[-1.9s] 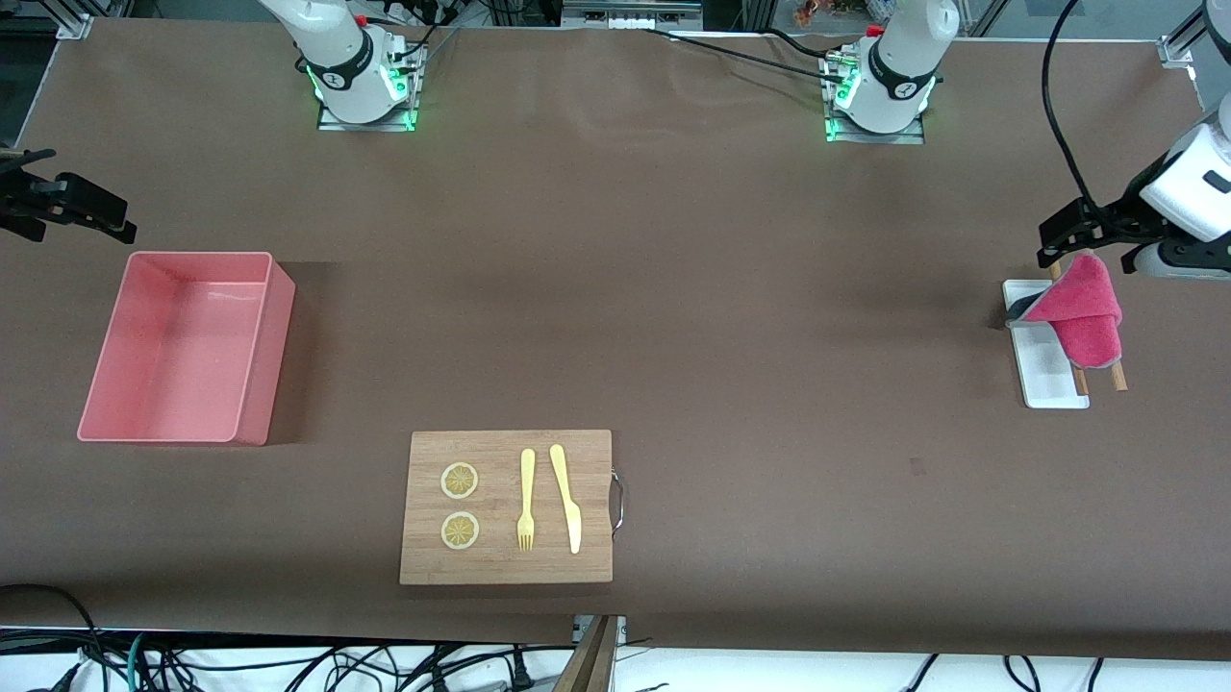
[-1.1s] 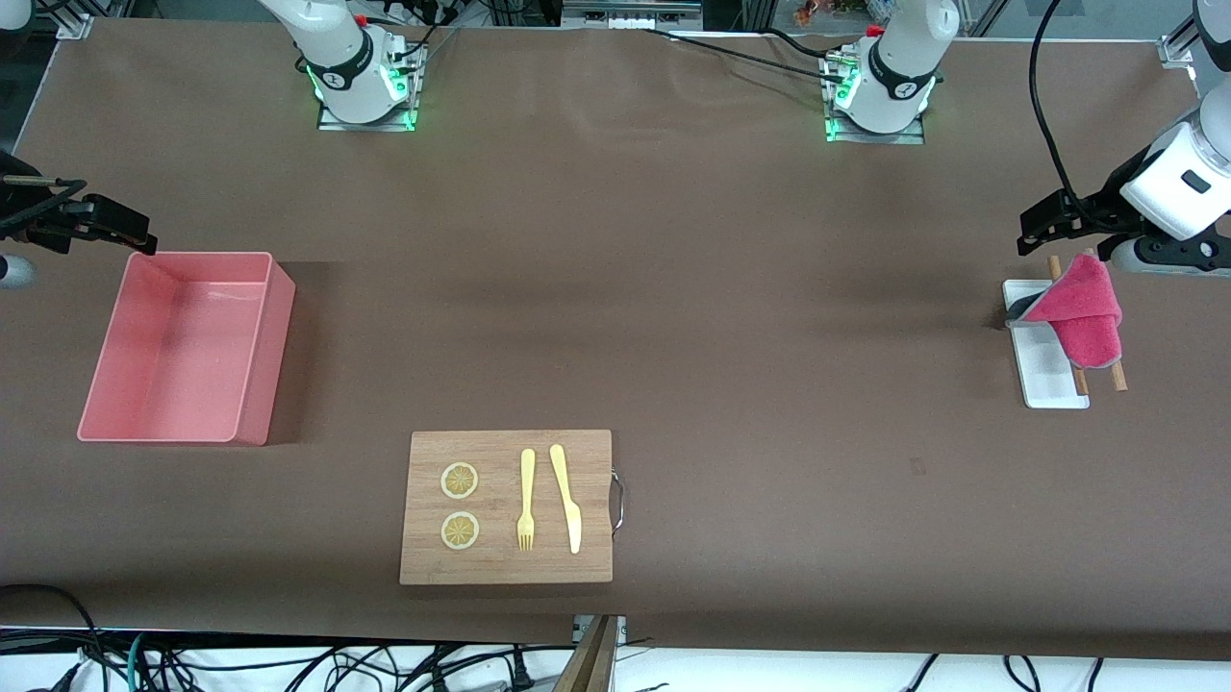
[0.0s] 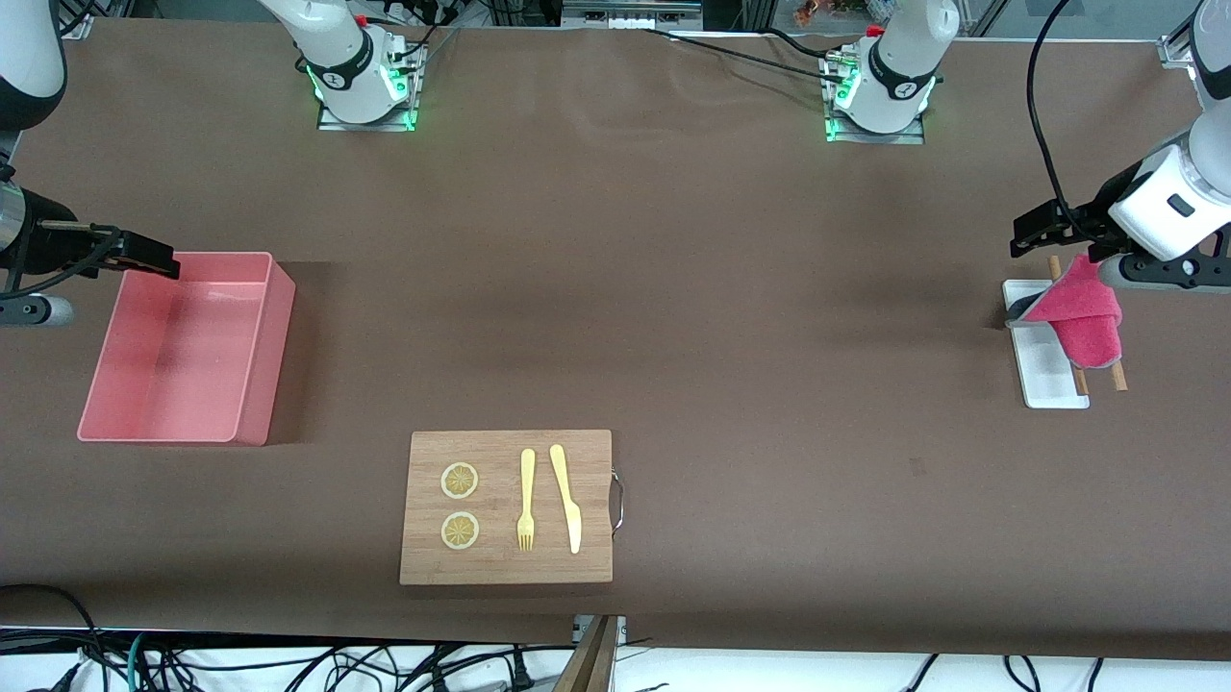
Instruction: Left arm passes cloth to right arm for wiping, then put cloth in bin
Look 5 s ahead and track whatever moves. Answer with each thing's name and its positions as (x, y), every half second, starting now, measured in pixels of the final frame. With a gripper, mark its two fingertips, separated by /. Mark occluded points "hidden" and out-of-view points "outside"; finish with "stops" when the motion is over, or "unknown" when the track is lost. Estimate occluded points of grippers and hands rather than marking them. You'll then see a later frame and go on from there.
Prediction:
pink and grey cloth: (1079, 309) (1079, 309) (1079, 309) (1078, 309) (1076, 307) (1075, 306) (1075, 307) (1072, 313) (1070, 319) (1043, 360) (973, 351)
robot's left gripper: (1015, 250)/(1087, 254) (1032, 265)/(1103, 271) (1092, 287)/(1161, 319) (1095, 338)/(1139, 386) (1086, 354)/(1112, 387) (1077, 354)/(1099, 385) (1083, 352)/(1099, 376) (1085, 359)/(1090, 367) (1095, 363)/(1095, 364) (1118, 330)/(1119, 331) (1043, 316)/(1044, 317)
robot's right gripper: (100, 271)/(174, 272) (99, 272)/(174, 273) (77, 269)/(155, 270) (72, 268)/(151, 269) (75, 268)/(153, 269) (77, 268)/(155, 268) (83, 268)/(160, 269) (91, 264)/(168, 264) (109, 263)/(183, 263) (154, 270)/(218, 279) (266, 303)/(313, 328)

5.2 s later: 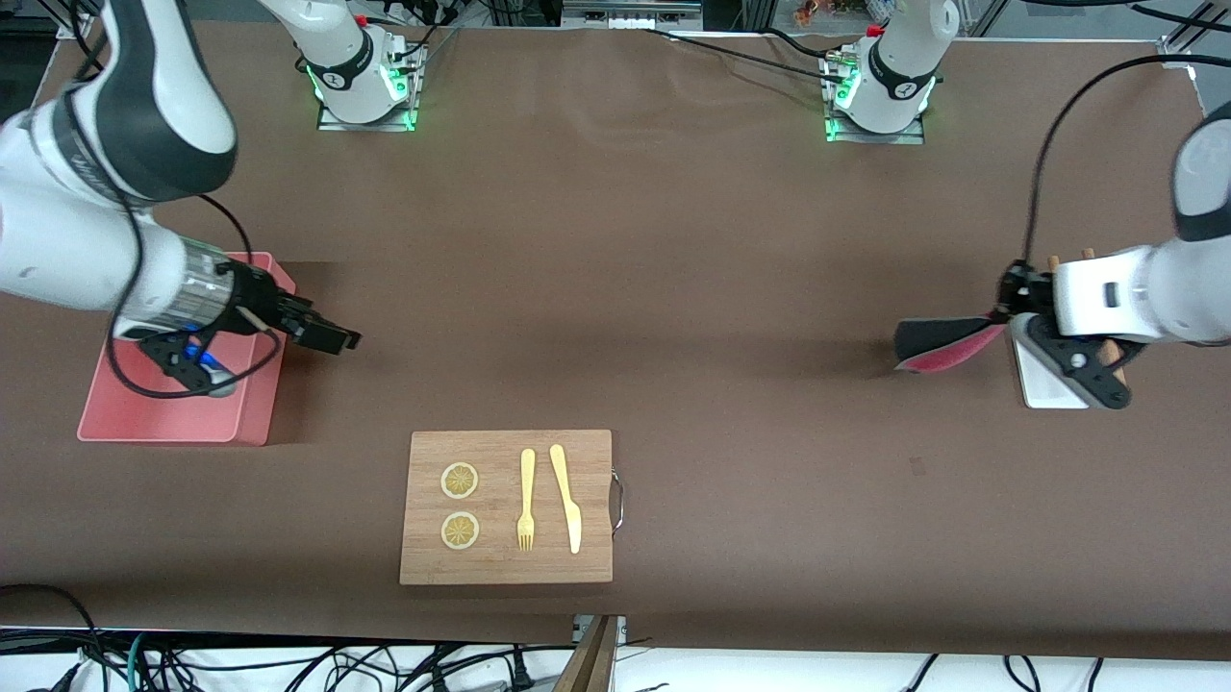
pink and grey cloth: (946, 342) (793, 341) (650, 343) (612, 341) (611, 336) (608, 332) (606, 331) (604, 338) (601, 357) (588, 311) (557, 302)
robot's left gripper: (1003, 314)/(1004, 315) (822, 293)/(823, 293) (660, 286)/(661, 286) (603, 282)/(604, 282) (603, 282)/(604, 283) (596, 278)/(597, 278) (596, 278)/(597, 278) (599, 281)/(600, 281) (594, 283)/(633, 290) (697, 277)/(765, 287) (841, 279)/(915, 292)
robot's right gripper: (306, 309)/(351, 339) (424, 333)/(452, 378) (519, 329)/(541, 378) (544, 318)/(567, 367) (565, 308)/(589, 355) (579, 314)/(598, 356) (594, 331)/(597, 338) (595, 334)/(595, 335) (595, 332)/(595, 332) (591, 287)/(591, 288) (529, 289)/(529, 289)

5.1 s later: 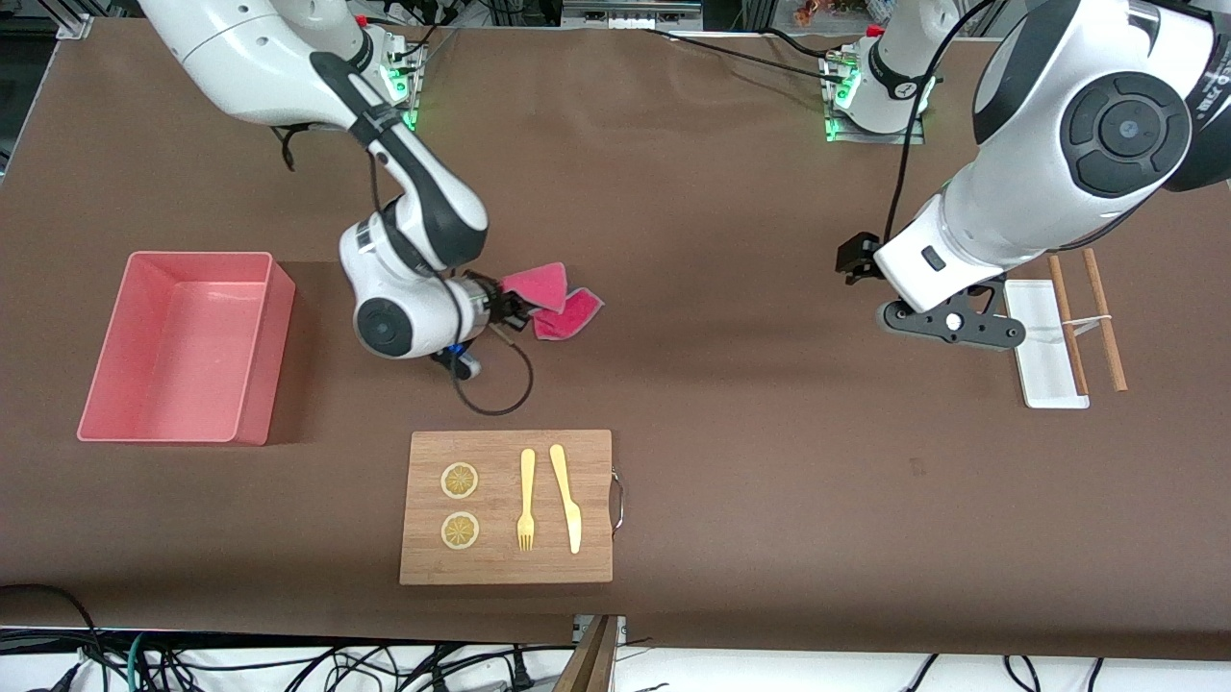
pink and grey cloth: (552, 302) (465, 321) (407, 332) (421, 337) (473, 342) (533, 336) (511, 342) (465, 351) (398, 356) (312, 339) (179, 295)
robot's left gripper: (852, 275)/(927, 287) (861, 218)/(931, 247) (938, 178)/(1013, 209) (997, 263)/(1071, 280) (993, 251)/(1066, 254) (991, 269)/(1067, 272) (994, 239)/(1070, 241) (1003, 246)/(1081, 249) (1015, 254)/(1093, 254) (1011, 261)/(1087, 262) (1016, 267)/(1093, 267)
robot's right gripper: (513, 296)/(514, 296) (418, 326)/(419, 326) (340, 338)/(341, 338) (401, 345)/(401, 345) (496, 346)/(497, 347) (570, 336)/(570, 337) (526, 346)/(526, 346) (423, 353)/(424, 354) (359, 354)/(360, 354) (285, 329)/(286, 329) (113, 269)/(114, 269)

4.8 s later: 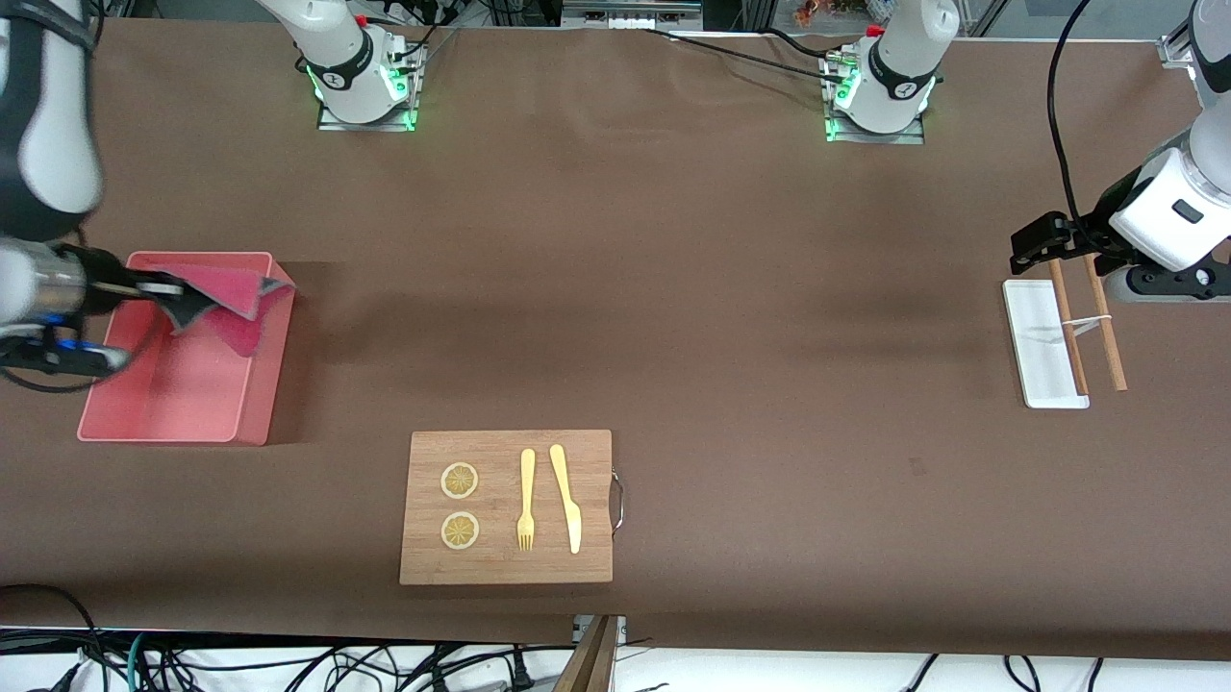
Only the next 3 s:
pink and grey cloth: (225, 302) (117, 287) (183, 335) (199, 349) stops
robot's right gripper: (184, 285)/(185, 285) (90, 272)/(91, 272) (154, 319)/(155, 319) (177, 347)/(188, 347) (117, 334)/(170, 332) (100, 292)/(168, 291) (44, 241)/(124, 238)

